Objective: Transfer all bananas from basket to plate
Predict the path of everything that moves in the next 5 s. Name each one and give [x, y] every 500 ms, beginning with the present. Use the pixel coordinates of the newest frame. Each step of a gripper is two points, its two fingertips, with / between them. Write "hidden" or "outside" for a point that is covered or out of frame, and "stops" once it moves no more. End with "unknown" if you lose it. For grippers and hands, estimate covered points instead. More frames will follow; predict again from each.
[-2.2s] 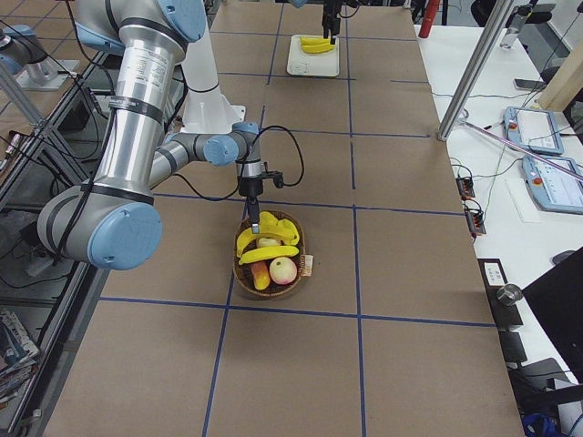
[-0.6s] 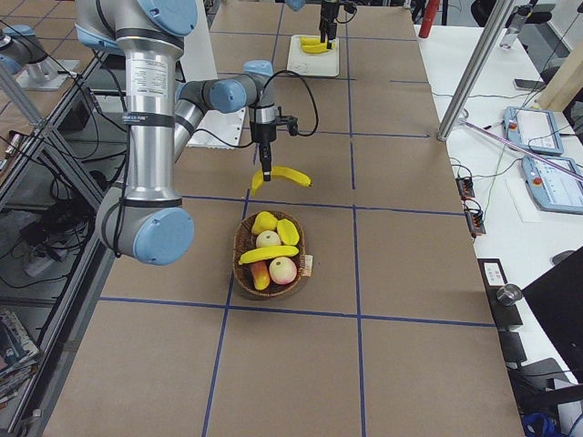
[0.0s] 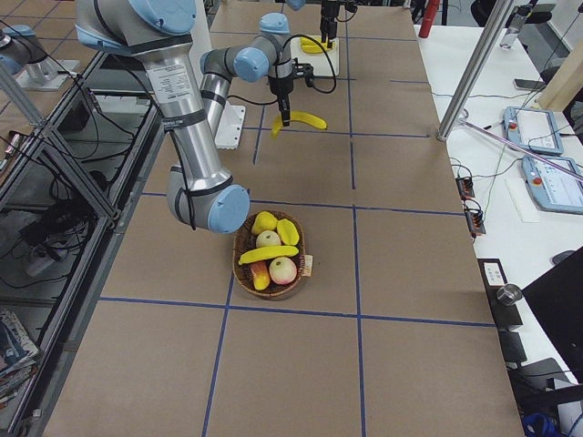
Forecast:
curved yellow banana: [298, 118] [304, 102] [309, 86] [309, 75] [307, 67] [306, 67] [305, 67] [307, 67] [309, 68] [319, 63] [325, 55]
robot's left gripper: [321, 46]/[327, 51] [323, 47]/[327, 51] [327, 53]/[330, 51] [327, 60]/[332, 54] [316, 72]/[322, 62] [310, 74]/[315, 65] [303, 77]/[308, 69] [304, 76]/[307, 72] [305, 77]/[308, 73] [321, 73]/[324, 70] [330, 60]/[332, 60]
robot's right gripper: [285, 119]/[287, 127] [302, 92]/[303, 101] [297, 78]/[298, 89] [291, 67]/[292, 78] [290, 60]/[291, 72] [289, 59]/[291, 71] [289, 59]/[291, 71] [289, 58]/[290, 70] [288, 53]/[290, 77] [290, 68]/[291, 92] [304, 119]/[303, 142]

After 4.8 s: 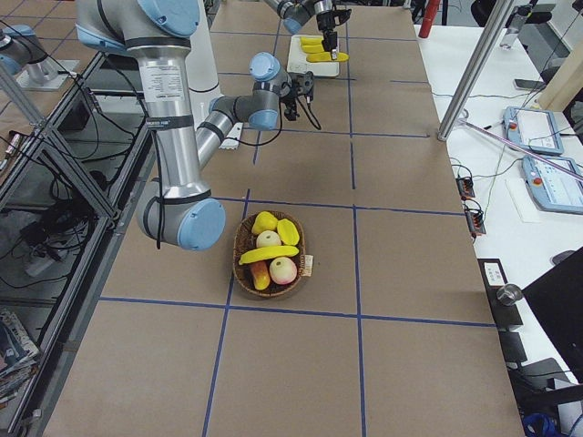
robot's left gripper: [330, 65]/[332, 63] [326, 57]/[328, 58] [322, 53]/[324, 55] [320, 53]/[323, 55] [316, 52]/[320, 55] [314, 49]/[318, 52] stops
robot's right gripper: [298, 92]/[298, 115] [305, 142]/[304, 164] [306, 151]/[304, 173] [307, 152]/[304, 174] [304, 168]/[303, 190] [288, 194]/[288, 218] [266, 237]/[267, 263] [261, 245]/[262, 271] [259, 244]/[261, 270] [257, 243]/[259, 268] [257, 249]/[257, 260]

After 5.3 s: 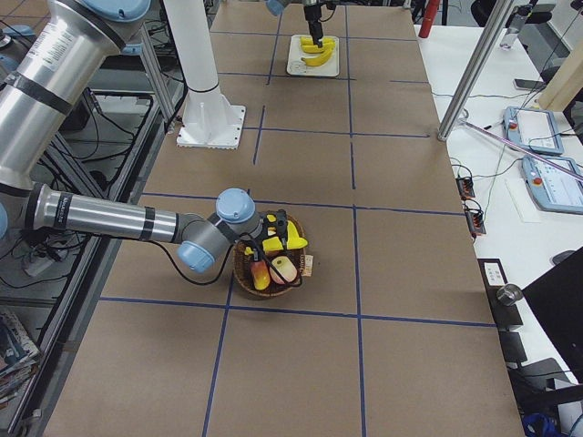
long yellow banana: [276, 245] [306, 225] [329, 186] [347, 133] [338, 111] [328, 101] [319, 93] [317, 90] stops
robot's left gripper: [314, 48]/[318, 51] [314, 48]/[318, 51] [319, 53]/[323, 54] [323, 64]/[328, 63] [323, 68]/[330, 64] [324, 79]/[331, 74] [318, 90]/[325, 86] [313, 96]/[319, 93] stops
robot's right gripper: [261, 242]/[262, 253] [284, 225]/[285, 237] [322, 183]/[324, 194] [333, 130]/[333, 141] [321, 107]/[321, 116] [305, 98]/[306, 106] [303, 92]/[303, 101] [302, 90]/[303, 98] [301, 88]/[302, 97] [300, 81]/[301, 98] [297, 79]/[299, 101]

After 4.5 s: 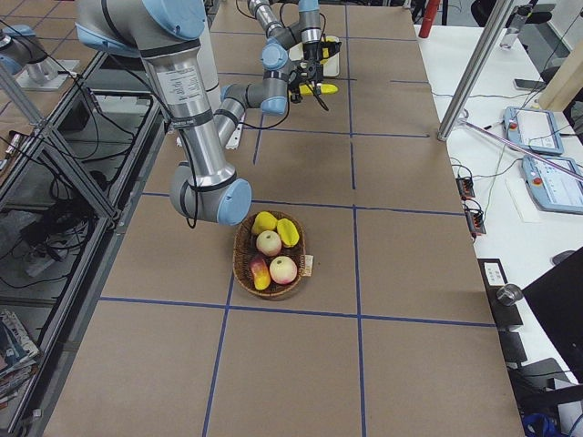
long yellow banana: [316, 89] [318, 88] [319, 77] [320, 62] [318, 62] [318, 64] stops
robot's left gripper: [315, 98]/[317, 97] [317, 97]/[319, 96] [323, 79]/[325, 81] [318, 69]/[320, 72] [317, 69]/[318, 73] [318, 69]/[320, 73] [319, 58]/[322, 68] [329, 34]/[331, 43] [333, 9]/[333, 17] [329, 0]/[328, 7] [321, 2]/[321, 9]
robot's right gripper: [300, 82]/[301, 98] [298, 79]/[299, 101] [302, 85]/[302, 108] [306, 90]/[306, 113] [306, 90]/[306, 112] [306, 89]/[307, 112] [314, 95]/[313, 118] [328, 123]/[330, 143] [345, 179]/[354, 202] [345, 255]/[355, 286] [325, 285]/[333, 318]

